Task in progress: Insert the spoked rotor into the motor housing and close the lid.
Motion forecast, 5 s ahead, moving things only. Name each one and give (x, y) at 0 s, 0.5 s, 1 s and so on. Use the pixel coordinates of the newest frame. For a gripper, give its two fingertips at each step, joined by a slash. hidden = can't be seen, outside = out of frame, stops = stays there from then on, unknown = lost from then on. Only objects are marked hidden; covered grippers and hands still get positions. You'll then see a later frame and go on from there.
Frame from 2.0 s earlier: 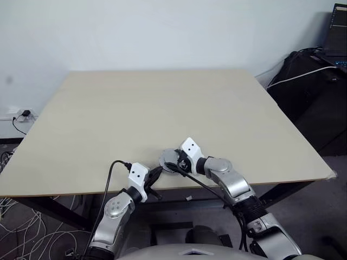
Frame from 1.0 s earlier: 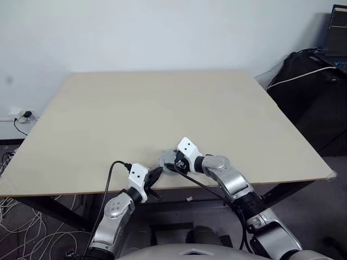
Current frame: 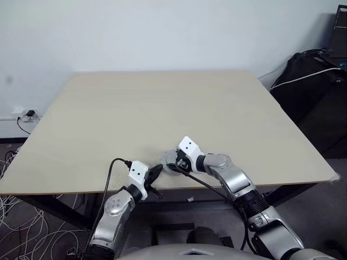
left gripper: (161, 164)/(163, 165) (158, 153)/(160, 154) (160, 152)/(162, 153) (165, 153)/(167, 154) (166, 152)/(168, 154) (165, 153)/(167, 154) (166, 154)/(168, 155) stops
right gripper: (166, 165)/(176, 151) (165, 165)/(175, 151) (165, 165)/(175, 151) (165, 165)/(175, 151) (165, 165)/(175, 151) (165, 165)/(175, 151) (167, 164)/(178, 150) (170, 162)/(183, 149) (178, 164)/(192, 155) (184, 157)/(188, 161) (183, 161)/(188, 166)

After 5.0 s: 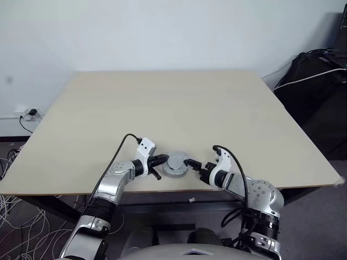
gray round lid: (176, 163) (173, 163) (172, 163) (170, 165) (169, 163) (169, 163) (168, 163) (166, 162) (164, 158) (163, 145) (153, 142)
gray motor housing: (176, 166) (173, 166) (172, 166) (170, 167) (168, 166) (169, 166) (168, 166) (166, 165) (164, 161) (163, 148) (153, 145)
left gripper: (168, 155)/(169, 157) (166, 155)/(168, 157) (165, 155)/(166, 157) (165, 154)/(166, 156) (163, 153)/(165, 155) (164, 153)/(166, 155) (160, 149)/(160, 152) (151, 153)/(151, 156) (148, 167)/(148, 170) (142, 165)/(143, 170) (145, 158)/(147, 169)
right gripper: (183, 161)/(188, 166) (178, 157)/(185, 165) (176, 156)/(184, 165) (169, 162)/(178, 172) (172, 165)/(177, 171) (173, 166)/(177, 171) (173, 166)/(177, 171) (172, 165)/(176, 171) (171, 160)/(174, 166) (170, 147)/(174, 154) (162, 145)/(166, 152)

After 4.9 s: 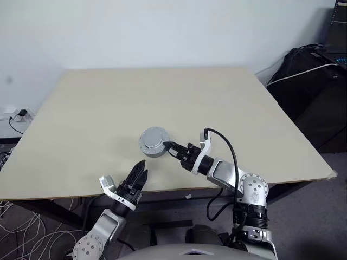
gray round lid: (154, 140) (149, 149) (147, 154) (147, 153) (146, 154) (129, 143) (112, 135) (109, 140) (106, 142) (103, 146) (107, 146)
gray motor housing: (155, 144) (149, 152) (147, 157) (147, 157) (146, 157) (130, 146) (112, 138) (110, 142) (106, 145) (103, 149) (107, 149)
left gripper: (145, 160)/(147, 170) (144, 153)/(147, 166) (141, 151)/(144, 162) (141, 152)/(143, 161) (140, 153)/(142, 161) (124, 142)/(126, 150) (108, 132)/(109, 140) (105, 137)/(106, 145) (101, 137)/(103, 148) (99, 141)/(101, 154) (123, 158)/(119, 171)
right gripper: (163, 143)/(167, 150) (157, 151)/(162, 158) (155, 155)/(160, 162) (155, 155)/(160, 162) (155, 150)/(161, 158) (163, 154)/(175, 154) (172, 161)/(188, 151) (170, 168)/(187, 155) stops

